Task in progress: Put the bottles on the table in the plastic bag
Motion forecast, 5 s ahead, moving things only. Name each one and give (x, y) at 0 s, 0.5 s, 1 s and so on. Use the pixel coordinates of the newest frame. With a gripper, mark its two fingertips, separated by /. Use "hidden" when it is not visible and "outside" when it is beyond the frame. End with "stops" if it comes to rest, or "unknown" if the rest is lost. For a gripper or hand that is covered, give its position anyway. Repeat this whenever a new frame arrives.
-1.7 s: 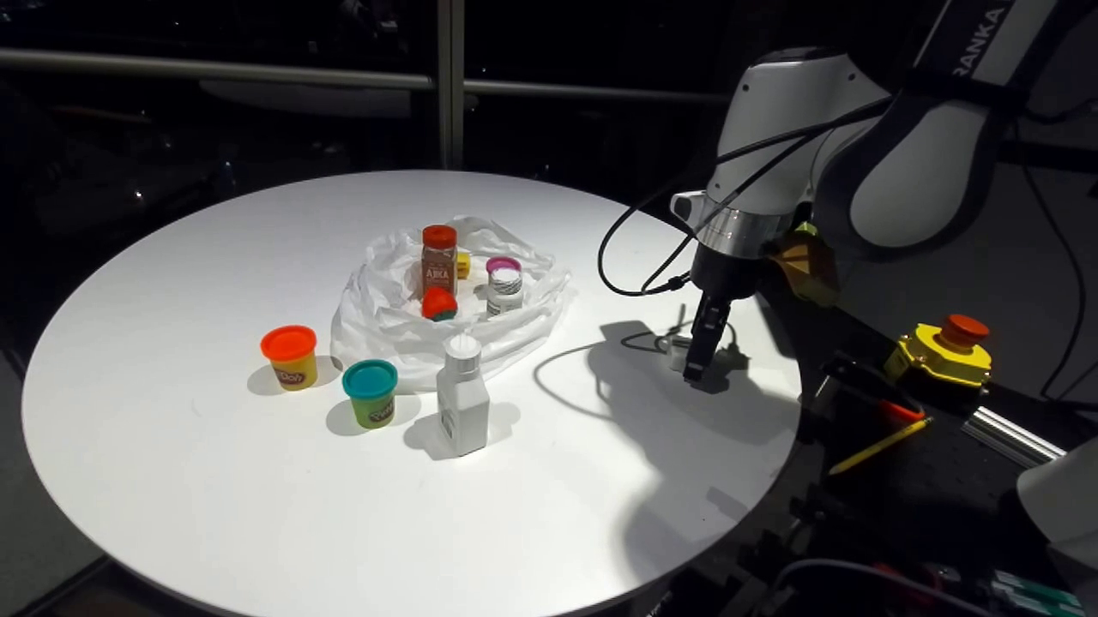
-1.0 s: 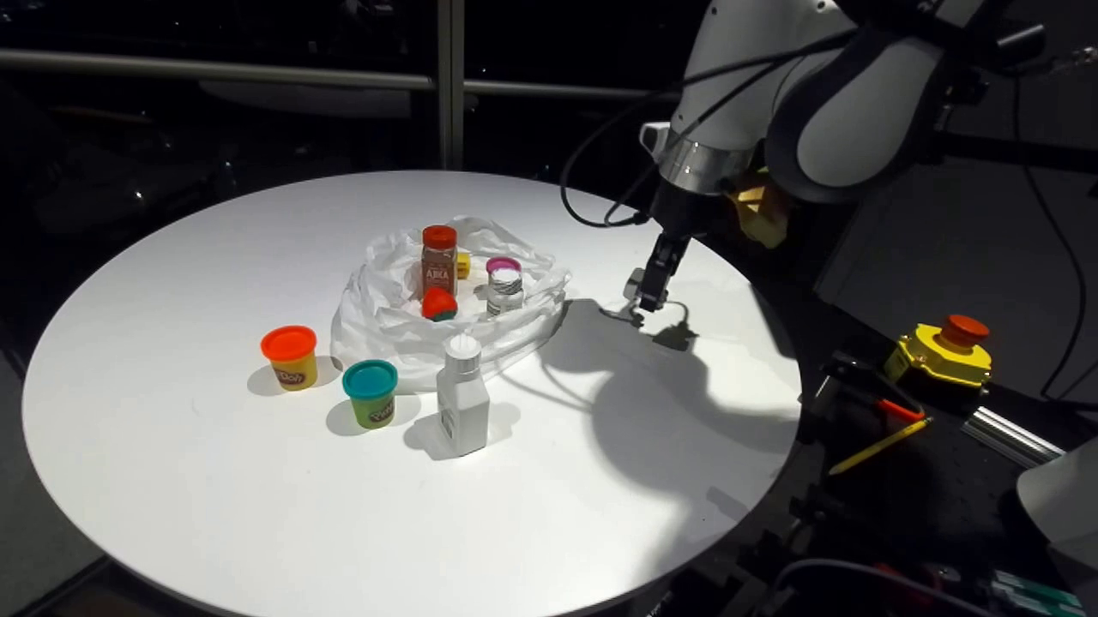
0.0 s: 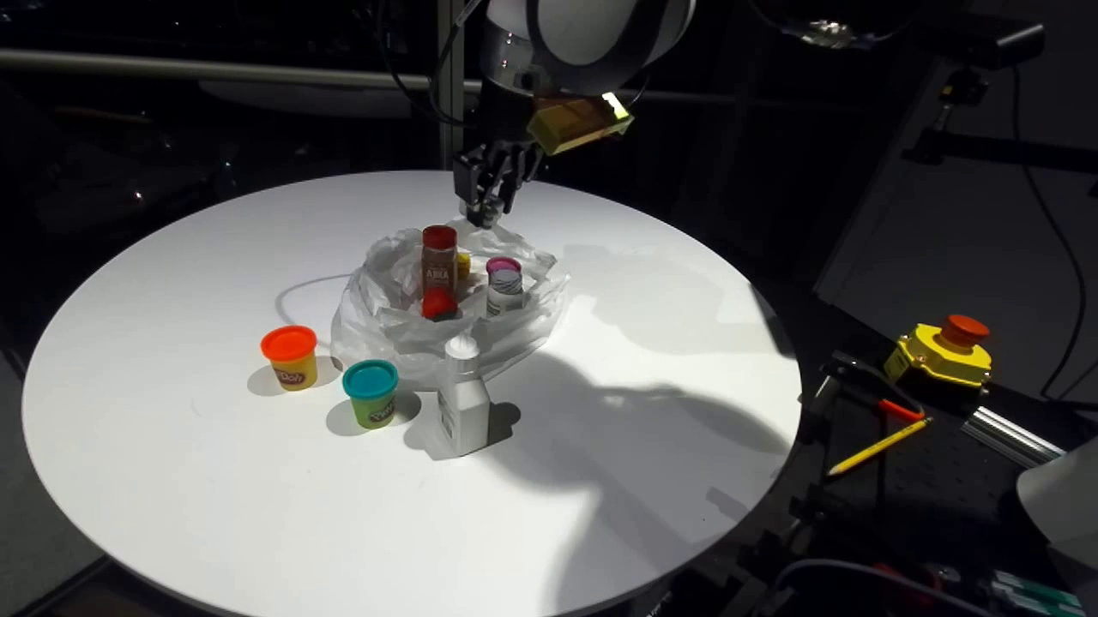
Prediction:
small white bottle: (482, 211) (477, 247) (472, 283) (472, 283) hidden hidden hidden hidden hidden (472, 283) (472, 283)
white rectangular bottle with red label: (463, 398) (463, 398) (463, 398) (463, 398) (463, 398) (463, 398) (463, 398) (464, 397) (482, 395) (453, 265) (486, 164)
gripper: (501, 209)/(475, 222) (494, 179)/(444, 191) (518, 132)/(451, 132) (574, 223)/(486, 227) (558, 320)/(470, 340) (527, 338)/(447, 365) (498, 346)/(416, 375) (488, 353)/(434, 373) (488, 358)/(457, 370) (467, 234)/(431, 240) (496, 117)/(464, 118)

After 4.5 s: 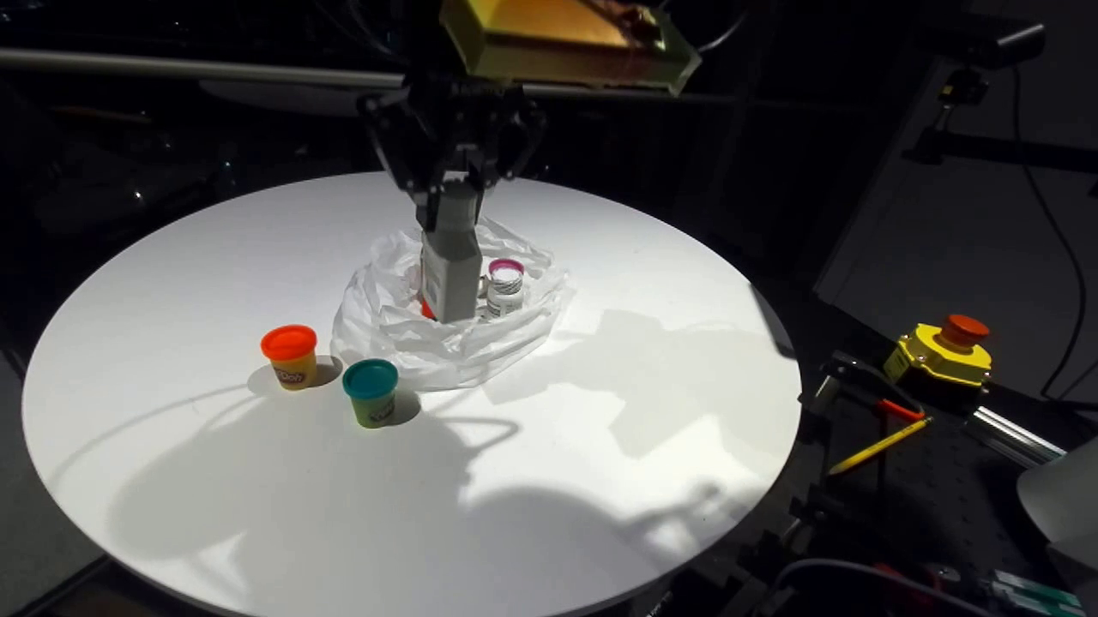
white rectangular bottle with red label: (451, 255) (488, 157) (506, 157) (511, 178) (507, 202) (498, 217) (484, 239) (475, 253) (474, 252) (474, 252) hidden
gripper: (464, 219)/(428, 225) (499, 115)/(468, 117) (525, 119)/(500, 123) (519, 153)/(497, 156) (515, 180)/(495, 182) (513, 189)/(492, 191) (519, 217)/(493, 220) (502, 161)/(442, 163) (492, 148)/(407, 150) (524, 318)/(434, 351) (473, 397)/(384, 429)

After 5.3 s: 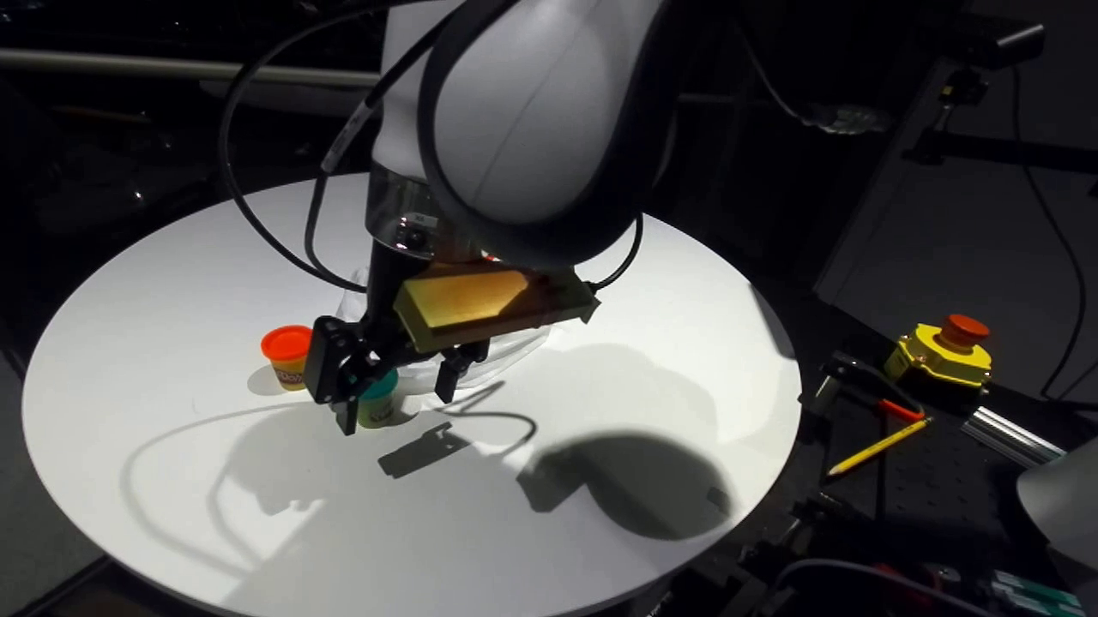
Play-Doh tub with teal lid: (371, 392) (371, 392) (381, 387) (342, 294) (378, 228) (446, 221) (447, 284) (450, 317) stops
gripper: (439, 397)/(350, 427) (407, 374)/(318, 397) (405, 374)/(346, 389) (363, 336)/(311, 345) (396, 172)/(347, 168) (473, 214)/(435, 216) (492, 231)/(443, 236) (454, 224)/(379, 231) (429, 297)/(349, 324) (377, 319)/(298, 353) (350, 326)/(270, 364)

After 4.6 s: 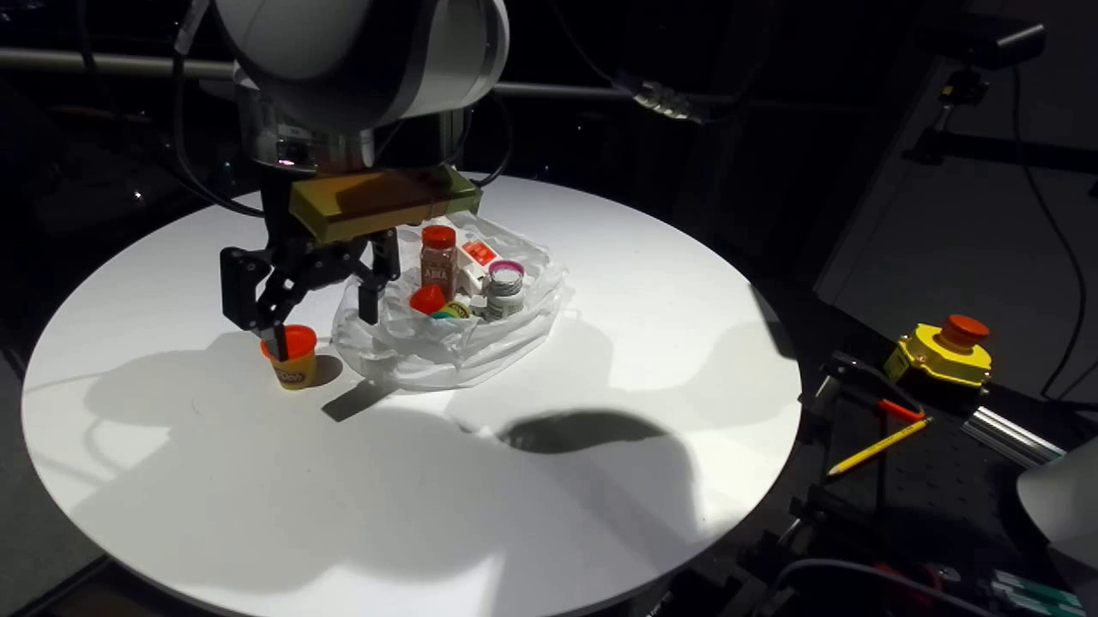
yellow Play-Doh tub with orange lid: (290, 357) (290, 357) (290, 357) (290, 357) (290, 357) (291, 357) (287, 345) (272, 291) (323, 232) (420, 266) (437, 296)
gripper: (366, 320)/(286, 355) (352, 328)/(273, 366) (353, 328)/(274, 367) (360, 324)/(289, 367) (336, 344)/(267, 392) (328, 337)/(264, 388) (311, 343)/(278, 370) (283, 296)/(243, 320) (357, 211)/(316, 226) (450, 267)/(418, 281) (451, 238)/(393, 259)

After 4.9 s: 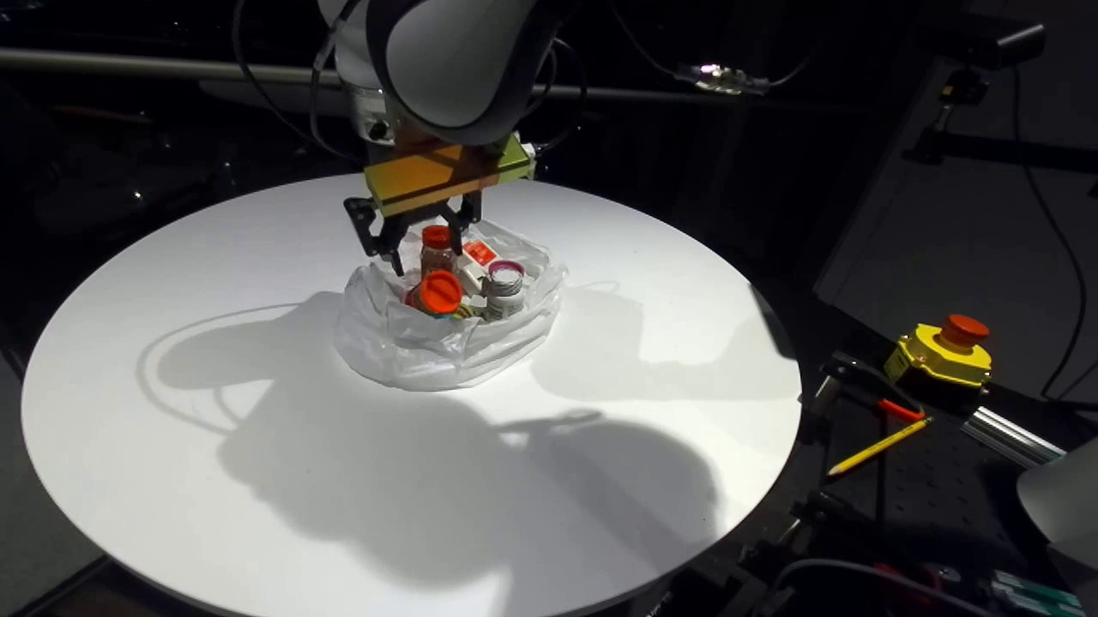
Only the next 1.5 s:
yellow Play-Doh tub with orange lid: (437, 295) (431, 305) (425, 315) (420, 322)
gripper: (453, 250)/(401, 269) (441, 122)/(350, 140) outside/(435, 16) (650, 1)/(572, 13)

